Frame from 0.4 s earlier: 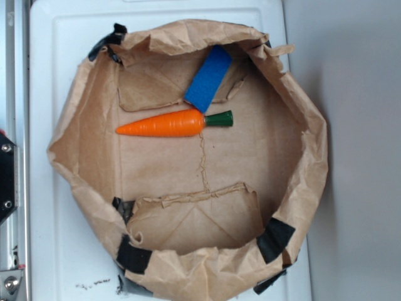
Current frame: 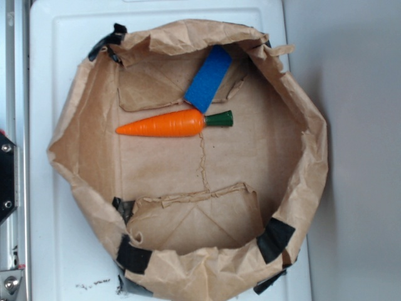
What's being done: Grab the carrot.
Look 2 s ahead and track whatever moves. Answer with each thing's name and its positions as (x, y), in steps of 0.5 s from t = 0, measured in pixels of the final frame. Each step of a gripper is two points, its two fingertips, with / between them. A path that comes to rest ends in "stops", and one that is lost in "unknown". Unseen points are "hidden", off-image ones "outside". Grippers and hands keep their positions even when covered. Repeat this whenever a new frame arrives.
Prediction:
black robot gripper: outside (53, 188)/(56, 245) (169, 149)/(164, 202) (184, 101)/(183, 151) (189, 100)/(189, 143)

